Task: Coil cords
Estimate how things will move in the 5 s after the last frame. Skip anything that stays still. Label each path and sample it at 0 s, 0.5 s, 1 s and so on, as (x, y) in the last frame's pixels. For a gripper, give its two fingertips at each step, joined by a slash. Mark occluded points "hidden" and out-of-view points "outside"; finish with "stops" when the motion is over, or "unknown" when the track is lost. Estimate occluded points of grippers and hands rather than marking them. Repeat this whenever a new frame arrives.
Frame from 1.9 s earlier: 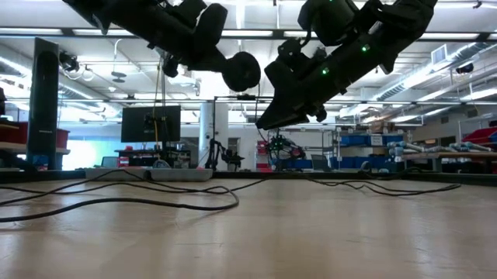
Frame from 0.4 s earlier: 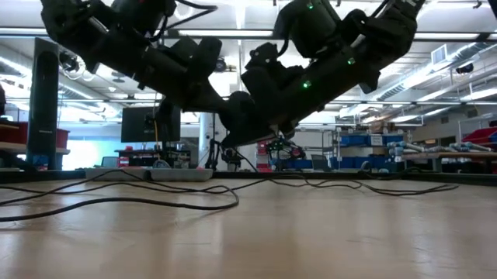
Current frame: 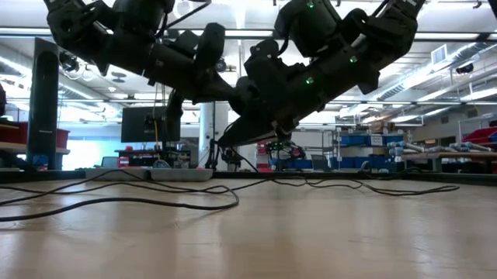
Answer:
black spool: (247, 97) (241, 120) (240, 131) (241, 130) (242, 130) (242, 127) (238, 113) (234, 100) (233, 120) (232, 142) (229, 149)
long black cord: (221, 188) (219, 188) (219, 186) (219, 187) (219, 187) (219, 188) (217, 188) (216, 188) (209, 186) (206, 184) (206, 184)
robot's left gripper: (238, 95)/(238, 95) (231, 117)/(231, 117) (231, 128)/(231, 128) (233, 125)/(233, 125) (233, 125)/(233, 125) (232, 127)/(232, 127) (216, 129)/(216, 129) (223, 94)/(223, 94) (222, 121)/(222, 121) (225, 138)/(225, 138) (224, 141)/(224, 141)
robot's right gripper: (221, 144)/(221, 144) (200, 111)/(200, 111) (225, 78)/(225, 78) (238, 95)/(238, 95) (237, 94)/(237, 94) (281, 133)/(282, 134) (280, 141)/(283, 143) (278, 178)/(278, 178) (203, 134)/(203, 134) (209, 114)/(209, 114) (237, 124)/(237, 124)

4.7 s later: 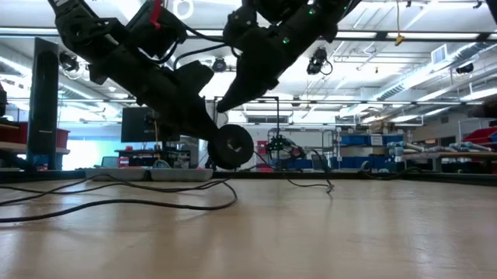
black spool: (231, 147) (228, 151) (226, 153) (236, 141) (236, 113) (226, 109) (223, 102) (214, 131) (215, 136) (218, 136) (221, 129)
long black cord: (206, 184) (206, 184) (206, 184) (211, 187) (211, 187) (205, 185) (200, 186) (192, 183) stops
robot's left gripper: (224, 140)/(224, 140) (223, 142)/(223, 142) (219, 147)/(219, 147) (229, 134)/(229, 134) (228, 108)/(228, 108) (214, 106)/(214, 106) (214, 99)/(214, 99) (206, 127)/(206, 127) (207, 135)/(207, 135) (212, 127)/(212, 127) (218, 118)/(218, 118)
robot's right gripper: (219, 110)/(219, 110) (238, 125)/(238, 125) (227, 114)/(227, 114) (271, 145)/(271, 145) (273, 173)/(275, 173) (255, 159)/(258, 159) (246, 167)/(246, 167) (190, 137)/(190, 137) (195, 111)/(195, 111) (203, 111)/(203, 111) (210, 130)/(210, 130)

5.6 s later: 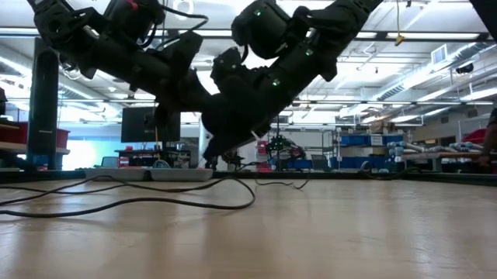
black spool: (222, 115) (217, 121) (215, 139) (216, 159) (217, 162) (218, 162) (219, 161) (218, 160) (219, 157) (223, 151) (224, 148)
long black cord: (194, 187) (195, 187) (197, 189) (200, 190) (203, 190) (206, 189) stops
robot's left gripper: (223, 108)/(223, 108) (215, 118)/(215, 118) (217, 125)/(217, 125) (217, 150)/(217, 150) (215, 153)/(215, 153) (216, 153)/(216, 153) (217, 150)/(217, 150) (217, 146)/(217, 146) (217, 145)/(217, 145) (222, 137)/(222, 137) (221, 137)/(221, 137)
robot's right gripper: (205, 156)/(205, 156) (217, 168)/(217, 168) (231, 187)/(231, 187) (232, 191)/(235, 192) (322, 170)/(322, 171) (328, 127)/(330, 127) (304, 117)/(305, 120) (269, 141)/(273, 148) (264, 150)/(270, 155) stops

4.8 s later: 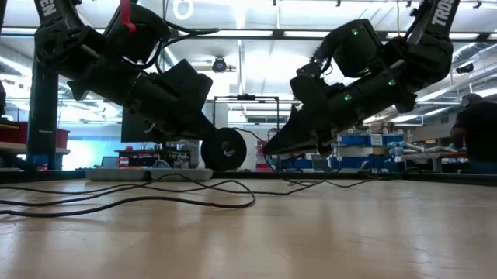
black spool: (224, 149) (227, 142) (239, 126) (243, 128) (232, 152) (226, 161) (224, 164) stops
robot's left gripper: (222, 137)/(222, 137) (223, 132)/(223, 132) (235, 108)/(235, 108) (239, 120)/(239, 120) (229, 140)/(229, 140) (225, 153)/(225, 153) stops
robot's right gripper: (265, 150)/(266, 152) (270, 159)/(274, 163) (276, 163)/(276, 163) (236, 155)/(236, 155) (226, 140)/(226, 140) (226, 139)/(227, 140) (237, 133)/(240, 135) (250, 156)/(252, 156) (242, 163)/(245, 163) stops

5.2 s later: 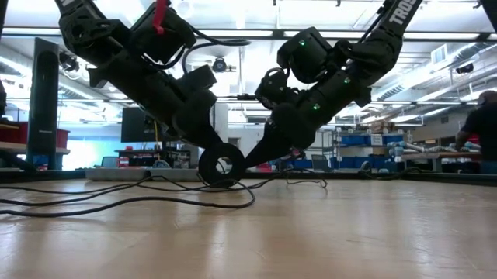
black spool: (221, 165) (219, 163) (217, 160) (218, 159) (228, 163) (230, 165) (230, 165) (230, 165) (232, 165) (234, 165) (241, 164)
robot's left gripper: (225, 155)/(226, 155) (227, 156)/(227, 156) (211, 152)/(211, 152) (229, 142)/(229, 142) (234, 150)/(234, 150) (234, 150)/(235, 150) (226, 155)/(228, 154) (224, 152)/(225, 151) (229, 159)/(231, 158) (230, 158)/(230, 158) (235, 157)/(235, 157)
robot's right gripper: (244, 167)/(244, 167) (247, 171)/(247, 171) (249, 173)/(249, 173) (244, 168)/(244, 168) (242, 167)/(243, 167) (244, 168)/(244, 168) (245, 169)/(245, 169) (246, 169)/(246, 169) (246, 170)/(246, 170) (246, 170)/(246, 170) (253, 152)/(254, 153)

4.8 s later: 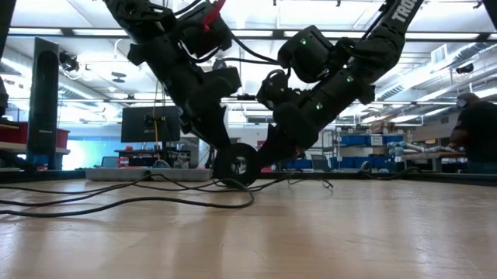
black spool: (237, 165) (246, 164) (238, 156) (231, 148) (232, 143) (236, 136) (238, 135) (238, 146) (237, 131) (225, 123) (223, 111)
long black cord: (202, 190) (205, 190) (204, 190) (202, 189) (202, 189) (203, 189) (193, 188) stops
robot's left gripper: (231, 158)/(231, 158) (234, 161)/(234, 161) (221, 146)/(221, 146) (218, 141)/(218, 141) (220, 139)/(220, 139) (224, 132)/(224, 132) (230, 123)/(230, 123) (225, 144)/(225, 144) (228, 130)/(228, 130) (214, 119)/(214, 119) (212, 107)/(212, 107)
robot's right gripper: (248, 167)/(248, 167) (286, 149)/(287, 151) (251, 153)/(254, 154) (250, 171)/(252, 171) (268, 173)/(271, 171) (279, 184)/(280, 183) (242, 150)/(242, 150) (250, 128)/(250, 128) (271, 159)/(273, 158) (275, 163)/(279, 162) (272, 160)/(273, 160)

